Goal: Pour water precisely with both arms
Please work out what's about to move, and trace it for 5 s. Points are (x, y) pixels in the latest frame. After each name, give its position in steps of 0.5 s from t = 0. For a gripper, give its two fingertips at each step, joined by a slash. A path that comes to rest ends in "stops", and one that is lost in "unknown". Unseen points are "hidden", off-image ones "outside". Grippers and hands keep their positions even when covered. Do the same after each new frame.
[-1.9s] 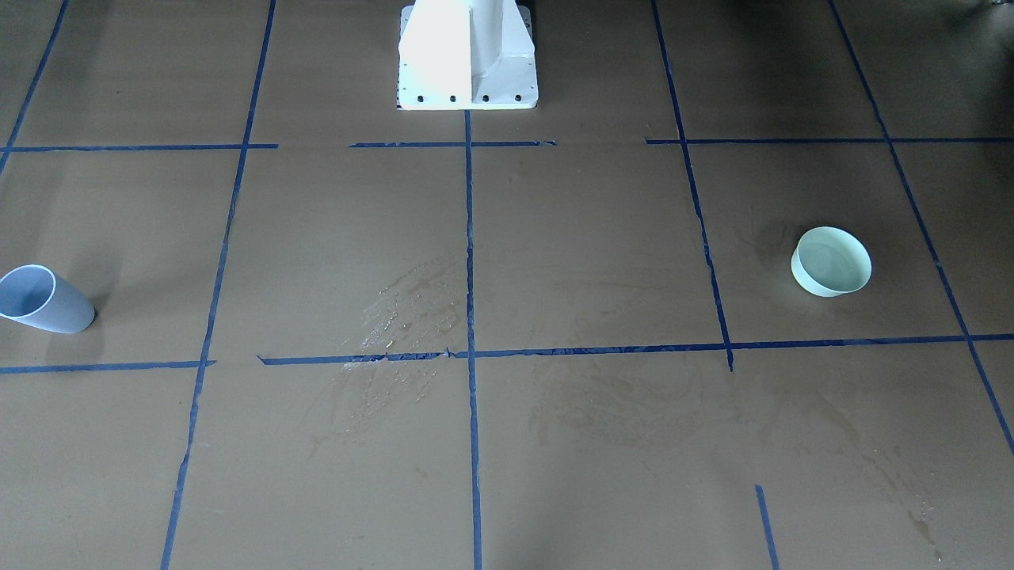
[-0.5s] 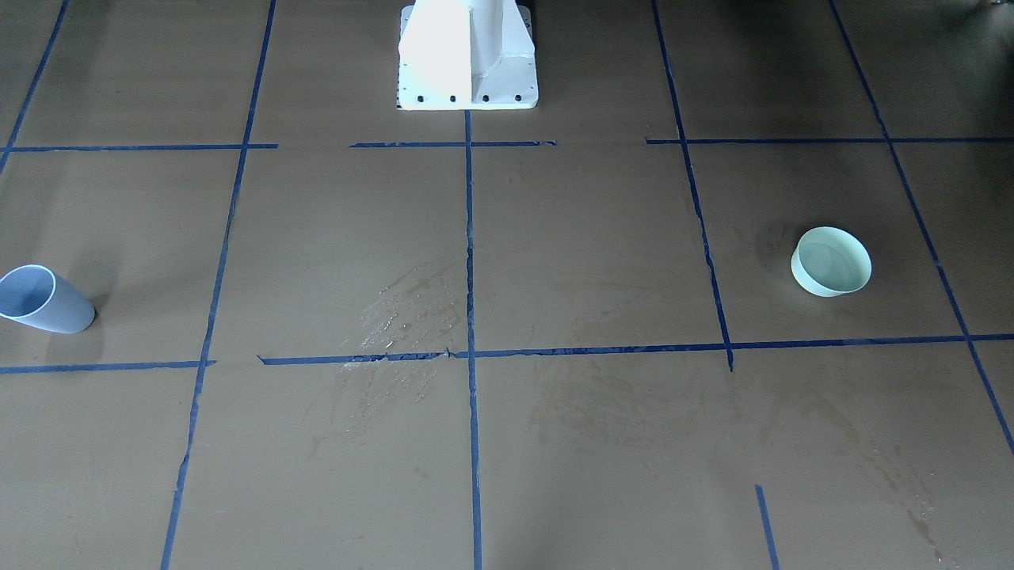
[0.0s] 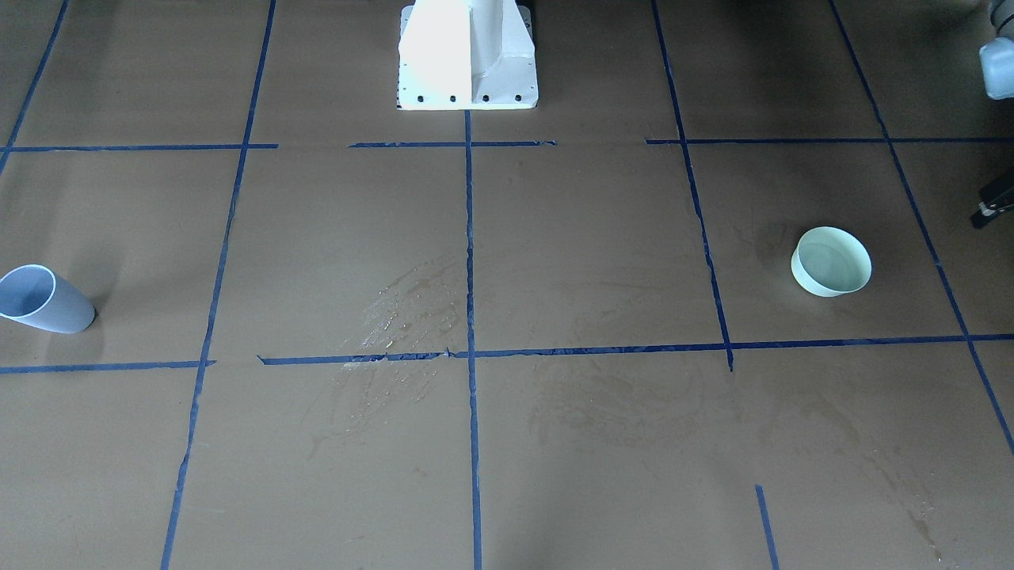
pale green bowl: (830, 261) (830, 261) (828, 261) (820, 262) (812, 263) (718, 270) (609, 279) (508, 287) (489, 289) (471, 291) (471, 291)
robot's left gripper: outside/(975, 225) (930, 250)/(884, 250) (879, 255)/(838, 256) (854, 258)/(838, 259) (837, 263)/(836, 263) (804, 275)/(803, 275) (669, 292)/(668, 292) (537, 288)/(535, 288) (504, 291)/(502, 291) (511, 287)/(491, 290) (539, 283)/(487, 290)

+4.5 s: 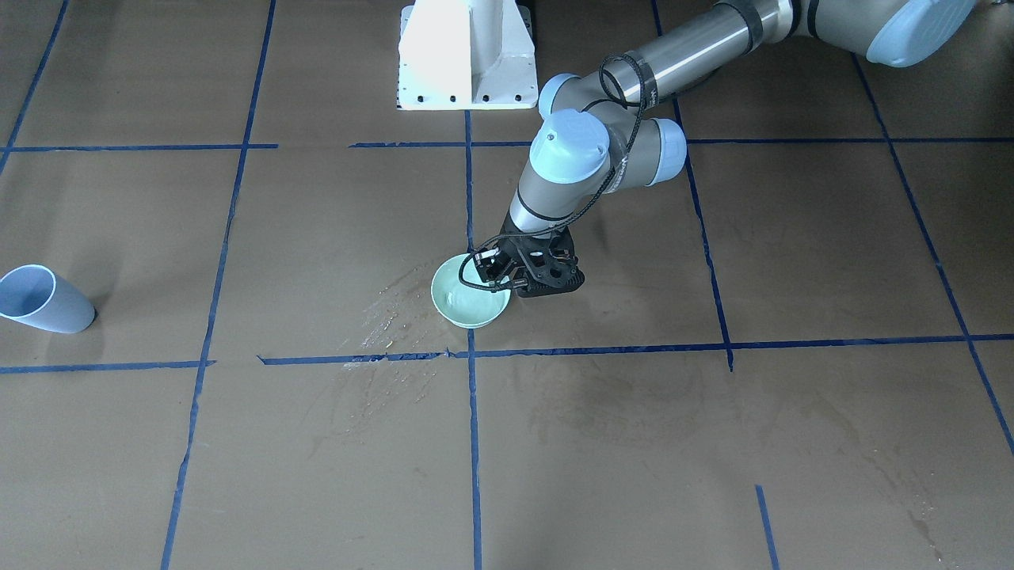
robot's left gripper: (511, 288)/(492, 290) (538, 283)/(486, 290) (620, 275)/(565, 277) (713, 265)/(656, 263) (724, 264)/(668, 261) stops
robot's right gripper: outside outside outside outside outside (31, 206)/outside (69, 219)/(1, 227) (71, 246)/(6, 252) (85, 268)/(21, 271) (75, 283)/(12, 285) (79, 293)/(14, 294)

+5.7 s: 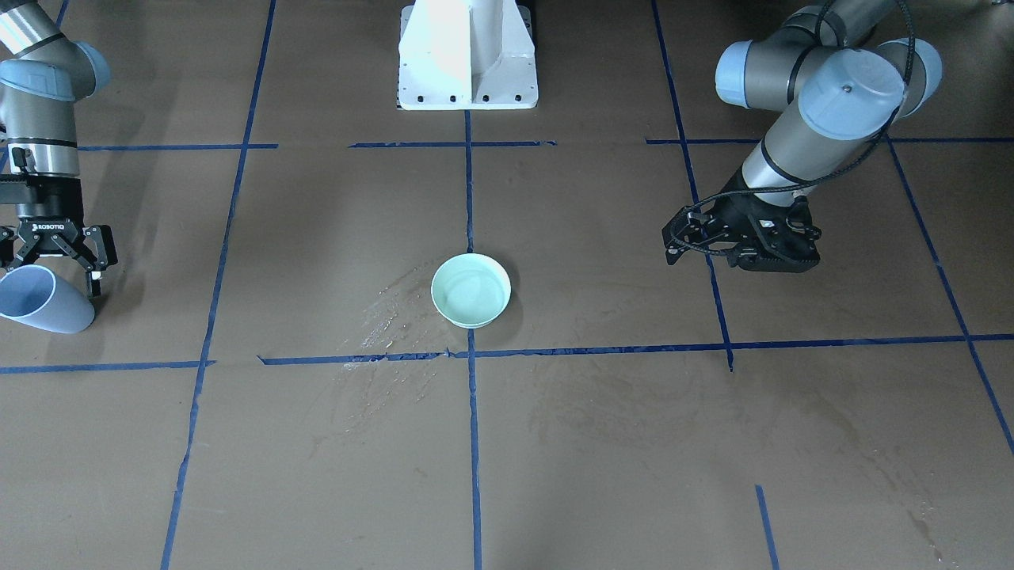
light blue cup: (44, 299) (44, 299) (44, 299) (45, 301) (44, 303) (41, 304) (49, 300) (74, 291) (134, 291) (202, 287) (284, 276)
robot's right gripper: (84, 298)/(19, 299) (79, 299)/(14, 300) (75, 301)/(9, 300) (80, 308)/(13, 307) (77, 318)/(9, 317) (66, 320)/(5, 319) (67, 320)/(7, 319) (104, 305)/(38, 310) (169, 307)/(102, 316) (253, 301)/(188, 311) (377, 276)/(326, 282)

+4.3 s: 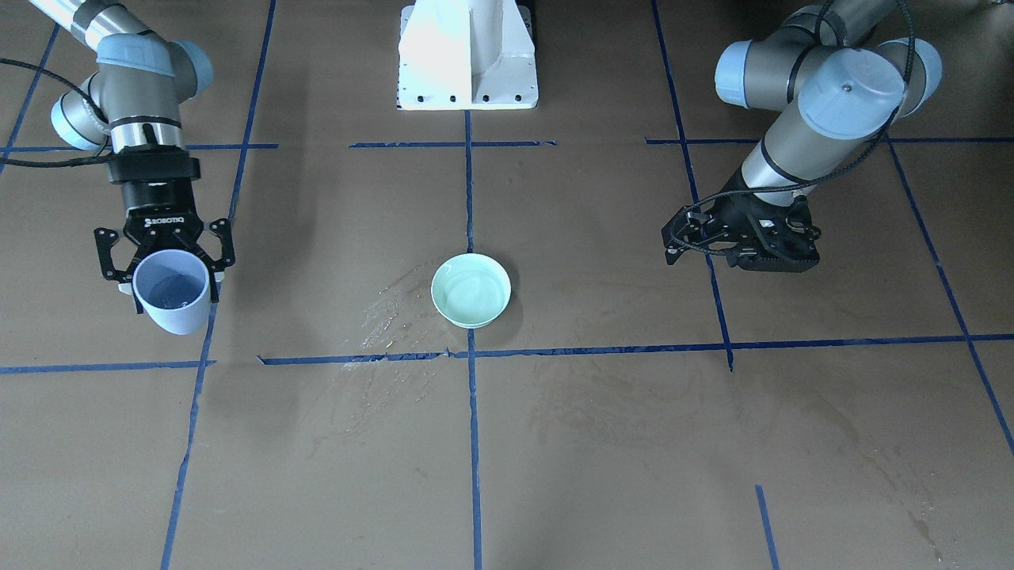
light blue cup: (173, 291) (254, 280) (336, 268) (398, 260) stops
robot's right gripper: (211, 305)/(143, 315) (343, 286)/(287, 294) (404, 268)/(361, 270) (409, 279)/(372, 278) (410, 281)/(382, 278) (407, 281)/(384, 277) stops

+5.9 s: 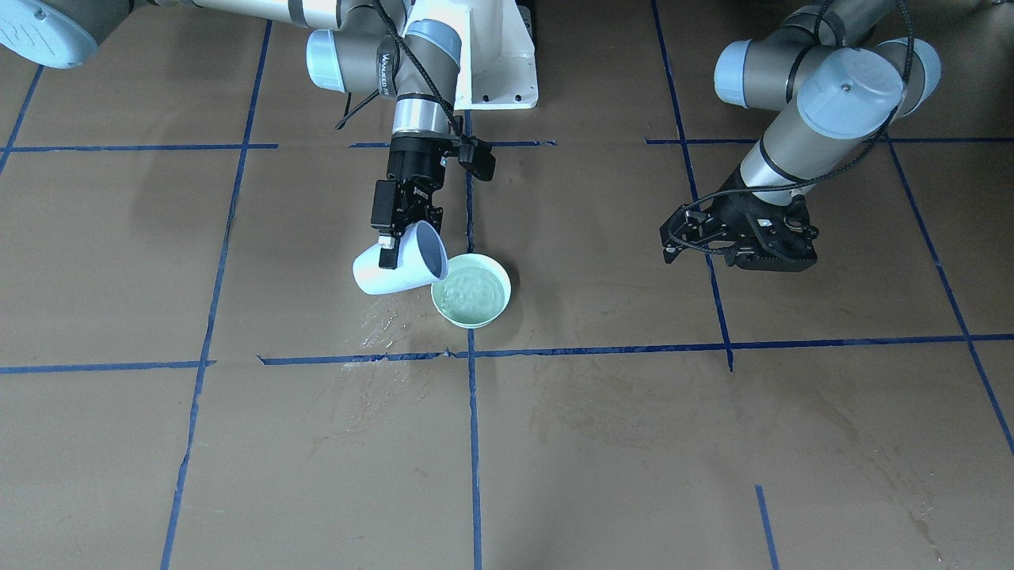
light blue cup: (402, 260) (415, 263) (323, 265) (228, 268) (133, 270) (69, 284) (18, 298) stops
robot's right gripper: (412, 278)/(386, 271) (429, 279)/(386, 279) (403, 274)/(345, 278) (284, 279)/(226, 283) (161, 284)/(103, 287) (81, 312)/(23, 313) (35, 315)/outside (36, 316)/outside (38, 316)/outside (37, 317)/outside (32, 317)/outside

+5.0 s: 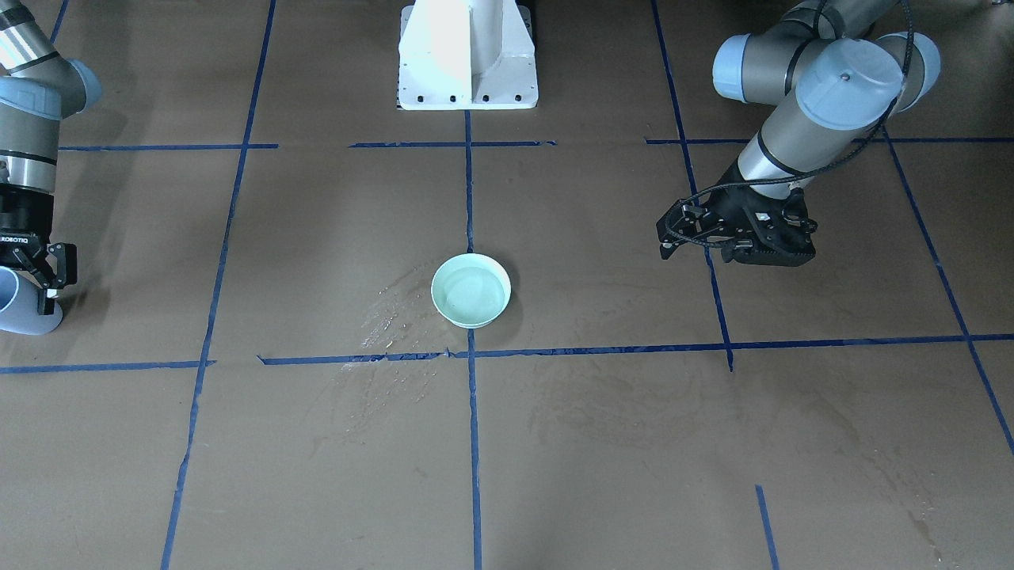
robot's left gripper: (720, 259)/(663, 256) (720, 259)/(663, 255) (720, 259)/(663, 255) (720, 259)/(663, 255) (720, 259)/(663, 255) (717, 258)/(661, 255) (706, 255)/(650, 253) (672, 253)/(616, 252) (618, 250)/(562, 251) (571, 260)/(514, 264) (542, 266)/(487, 273)
robot's right gripper: (32, 317)/outside (34, 314)/outside (25, 307)/outside (14, 306)/outside outside outside outside outside outside outside outside

